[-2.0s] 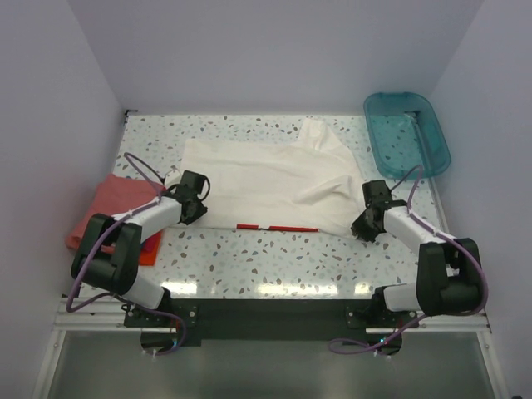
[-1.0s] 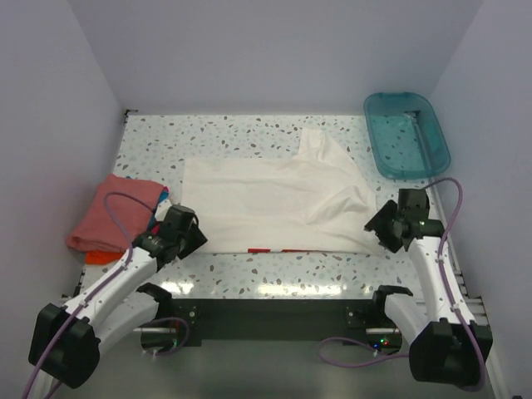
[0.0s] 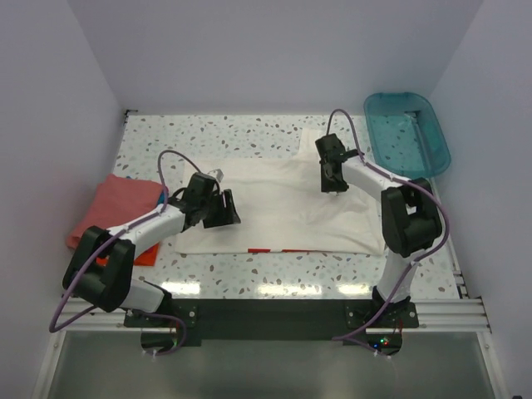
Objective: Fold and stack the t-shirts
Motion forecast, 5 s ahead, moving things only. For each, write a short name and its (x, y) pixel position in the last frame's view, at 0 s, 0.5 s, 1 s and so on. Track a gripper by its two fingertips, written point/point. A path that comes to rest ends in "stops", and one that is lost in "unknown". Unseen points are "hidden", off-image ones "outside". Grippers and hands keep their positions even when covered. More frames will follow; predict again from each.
robot's left gripper: (224, 223)/(239, 220) (225, 225)/(240, 223) (225, 226)/(240, 224) (225, 226)/(240, 224) (225, 228)/(239, 225) (224, 228)/(239, 226) (224, 229)/(239, 226) (224, 229)/(239, 227) (224, 230)/(238, 227) (221, 226)/(238, 223) (193, 150)/(208, 140)
robot's right gripper: (330, 191)/(337, 191) (340, 211)/(346, 211) (336, 218)/(343, 218) (330, 194)/(337, 195) (328, 193)/(335, 194) (331, 194)/(332, 194) (331, 190)/(331, 190) (321, 184)/(321, 184) (309, 179)/(309, 179) (300, 177)/(316, 175) (325, 124)/(341, 127)

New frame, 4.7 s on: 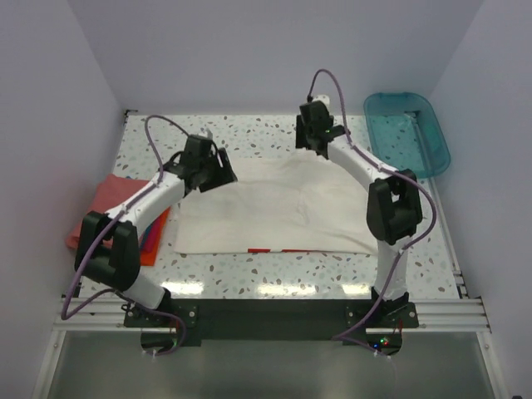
robot's left gripper: (218, 185)/(235, 179) (190, 154)/(203, 145) (184, 165)/(192, 160) (190, 161)/(190, 161) (191, 159)/(192, 159) (192, 159)/(192, 159) (190, 161)/(190, 161) stops
robot's right gripper: (304, 142)/(321, 142) (322, 129)/(337, 132) (321, 134)/(336, 137) (332, 132)/(347, 136) (323, 131)/(334, 134) (317, 135)/(325, 136) (327, 136)/(327, 136) (347, 142)/(350, 142) (332, 125)/(345, 126) (321, 140)/(334, 140) (329, 141)/(329, 141)

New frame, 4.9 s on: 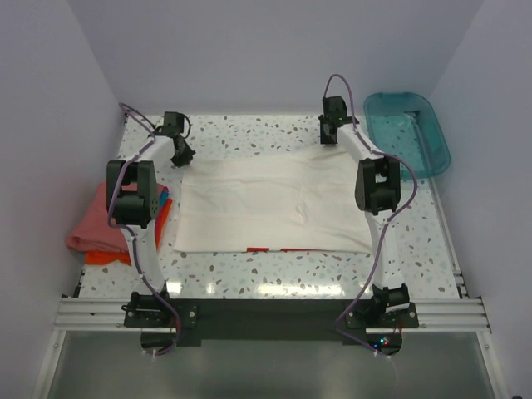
white t-shirt with red print: (280, 202) (280, 201) (279, 201) (279, 201) (279, 201) (279, 199) (279, 197) (279, 199) (279, 204) (279, 212) (279, 215)
robot's left gripper: (188, 162)/(188, 162) (190, 158)/(190, 158) (190, 155)/(190, 155) (190, 157)/(190, 157) (190, 157)/(190, 157) (190, 155)/(190, 155) (189, 154)/(189, 154) (187, 151)/(187, 151) (187, 162)/(187, 162) (185, 176)/(185, 176) (179, 195)/(187, 187)
robot's right gripper: (327, 141)/(331, 141) (327, 136)/(327, 136) (328, 120)/(335, 120) (325, 138)/(338, 137) (328, 143)/(329, 143) (332, 137)/(332, 137) (338, 114)/(338, 114) (348, 128)/(348, 128) (357, 155)/(357, 155) (361, 190)/(361, 190) (350, 214)/(360, 219)

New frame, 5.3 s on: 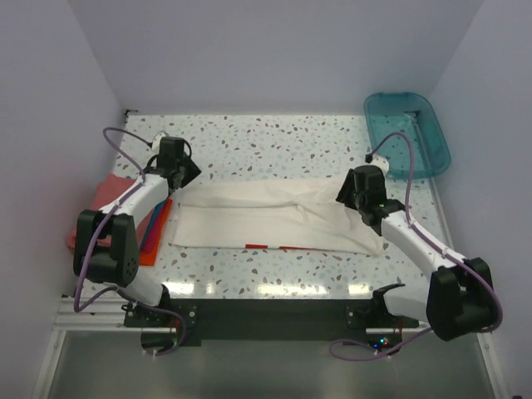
robot's left gripper: (191, 177)/(197, 171) (207, 181)/(214, 178) (234, 187)/(240, 185) (235, 191)/(241, 189) (236, 188)/(242, 186) (236, 190)/(242, 188) stops
robot's right gripper: (340, 193)/(353, 197) (345, 195)/(359, 199) (350, 211)/(357, 212) (367, 219)/(369, 220) (347, 206)/(348, 206) (353, 210)/(354, 210) (369, 224)/(369, 224) (351, 199)/(357, 202) (337, 197)/(346, 200) (334, 200)/(341, 202) (335, 201)/(342, 203)

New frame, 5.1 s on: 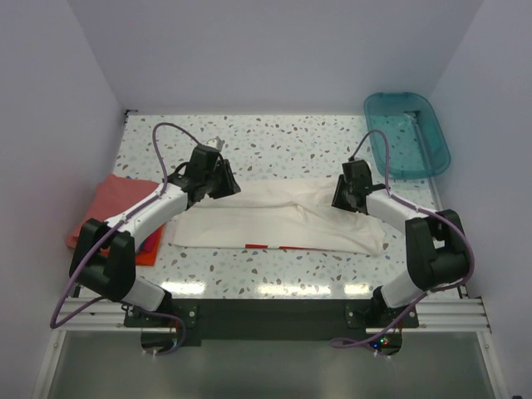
robot's left gripper: (232, 191)/(239, 189) (231, 191)/(238, 189) (230, 191)/(236, 189) (228, 196)/(234, 194) (204, 193)/(210, 190) (203, 184)/(207, 182) (202, 196)/(205, 194) (200, 200)/(203, 198) (201, 192)/(205, 190) (213, 192)/(216, 191) (218, 194)/(222, 193)
robot's right gripper: (334, 203)/(341, 205) (337, 204)/(337, 204) (328, 212)/(328, 212) (323, 228)/(323, 228) (316, 222)/(327, 224) (297, 194)/(307, 195) (289, 195)/(298, 195) (282, 193)/(290, 193) (250, 195)/(257, 194) (241, 205)/(248, 203) (243, 211)/(249, 209)

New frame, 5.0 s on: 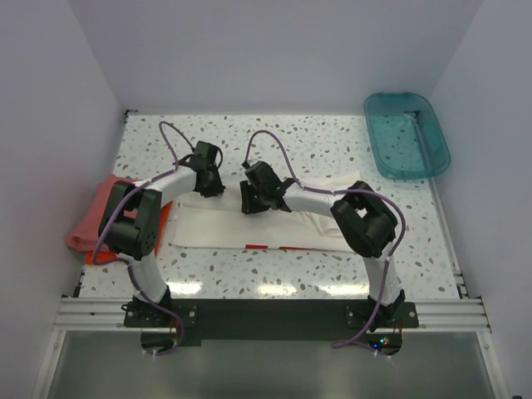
robot's left gripper: (218, 194)/(221, 193) (217, 203)/(221, 202) (211, 207)/(215, 206) (206, 218)/(209, 217) (202, 189)/(206, 188) (196, 214)/(197, 214) stops
robot's right gripper: (243, 210)/(249, 209) (243, 211)/(249, 210) (249, 202)/(255, 201) (291, 194)/(298, 195) (305, 199)/(313, 200) (320, 204)/(328, 206) (313, 216)/(320, 216) (316, 226)/(324, 226) (320, 231)/(320, 231) (311, 226)/(311, 226) (301, 235)/(301, 235)

